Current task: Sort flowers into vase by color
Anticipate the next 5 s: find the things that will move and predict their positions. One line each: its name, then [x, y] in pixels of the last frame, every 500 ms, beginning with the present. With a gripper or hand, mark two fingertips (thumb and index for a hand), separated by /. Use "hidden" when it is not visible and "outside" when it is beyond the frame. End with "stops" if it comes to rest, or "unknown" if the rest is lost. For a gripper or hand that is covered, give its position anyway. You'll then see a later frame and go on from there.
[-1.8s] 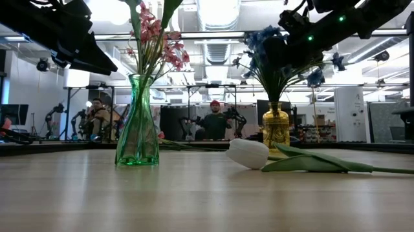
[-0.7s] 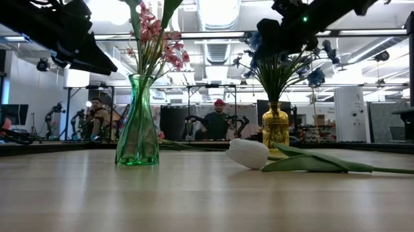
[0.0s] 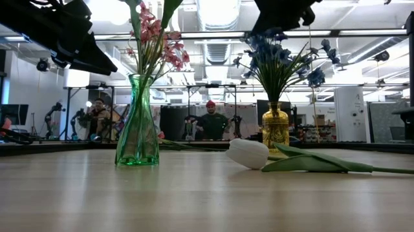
white tulip with green stem: [309, 160] [309, 160] [309, 160] [309, 160] [309, 160] [309, 160] [309, 160] [309, 160] [309, 160] [314, 160] [304, 143]
robot's left gripper: [110, 72]/[116, 70] [110, 72]/[116, 70] [110, 72]/[116, 70] [110, 72]/[116, 70] [111, 71]/[116, 67] [109, 47]/[112, 40] [92, 70]/[91, 59] [71, 81]/[72, 67] [74, 87]/[75, 75] [81, 83]/[84, 72] [82, 84]/[84, 74]
robot's right gripper: [253, 35]/[266, 36] [251, 8]/[265, 11] outside outside/[298, 22] [342, 96]/[323, 109] [282, 103]/[277, 106] [298, 97]/[294, 102] [318, 127]/[313, 126] [316, 160]/[311, 156] [323, 167]/[320, 166] [308, 147]/[307, 147]

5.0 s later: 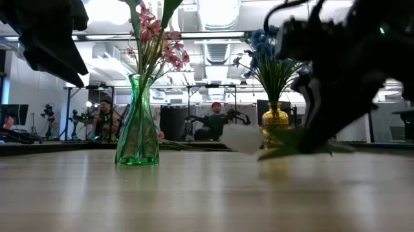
white tulip with green stem: [304, 143] [313, 57] [296, 23] hidden hidden [124, 18] [132, 25] [136, 30] [137, 36] [137, 39] [138, 46]
robot's left gripper: [82, 84]/[84, 74] [81, 90]/[84, 82] [73, 87]/[71, 76] [65, 42]/[42, 18] [69, 33]/[48, 12] [62, 38]/[37, 16] [62, 39]/[37, 17] [63, 39]/[38, 17] [67, 37]/[46, 16] stops
robot's right gripper: [308, 147]/[307, 147] [263, 49]/[263, 49] outside outside outside outside outside outside outside outside outside

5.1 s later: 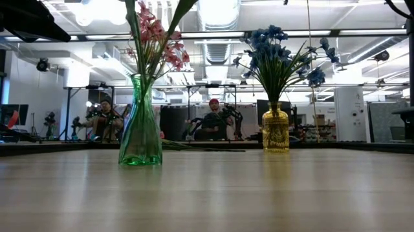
white tulip with green stem: [138, 48] [136, 53] [134, 59] stops
robot's left gripper: [68, 37]/[46, 17] [68, 37]/[47, 17] [69, 37]/[49, 16] [69, 36]/[50, 16] [69, 37]/[50, 17] [70, 37]/[50, 18] [71, 37]/[52, 17] [78, 33]/[66, 15] [84, 31]/[73, 15] [93, 23]/[88, 10] [93, 23]/[88, 10]
robot's right gripper: outside outside outside outside outside outside outside outside outside [231, 70]/[243, 65] [213, 101]/[225, 91]

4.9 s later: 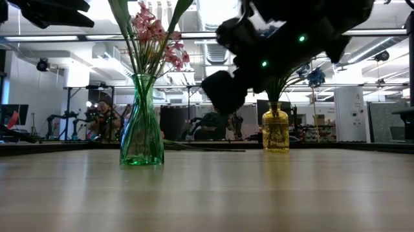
robot's left gripper: [93, 23]/[88, 10] [92, 24]/[88, 11] [92, 24]/[88, 12] [92, 25]/[88, 13] [93, 24]/[90, 12] [93, 24]/[90, 12] outside outside outside outside outside
robot's right gripper: [215, 96]/[227, 88] [214, 113]/[224, 99] [216, 123]/[223, 107] [219, 124]/[225, 108] [219, 127]/[224, 112] [216, 128]/[219, 113] [228, 117]/[230, 101] [225, 97]/[230, 80] [227, 98]/[232, 83] stops

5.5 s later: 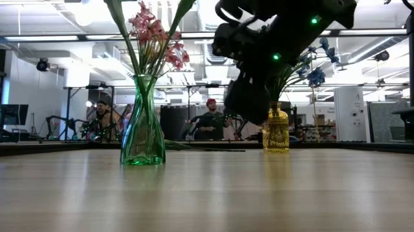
robot's left gripper: outside [135, 15]/[139, 14] [126, 17]/[131, 15] [131, 1]/outside outside outside outside outside outside [117, 2]/outside outside
robot's right gripper: [228, 108]/[233, 94] [254, 106]/[253, 92] [233, 5]/[239, 3] outside/[230, 4] [225, 26]/[231, 28] [209, 41]/[213, 44] [219, 52]/[224, 55] [224, 58]/[228, 62] [222, 49]/[223, 54] [227, 65]/[229, 72] [233, 75]/[237, 83]

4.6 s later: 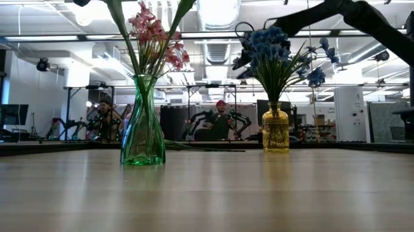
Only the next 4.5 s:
human hand: outside outside outside outside outside outside outside outside [369, 58]/[204, 45] [380, 79]/[223, 66]
robot's left gripper: [116, 1]/outside outside stops
robot's right gripper: [231, 68]/[235, 76] [229, 74]/[233, 83] [223, 79]/[225, 88] [222, 85]/[224, 94] [215, 80]/[214, 91] [218, 76]/[214, 85] [212, 88]/[209, 97] [203, 98]/[202, 108] [193, 109]/[190, 117] [190, 126]/[191, 129]

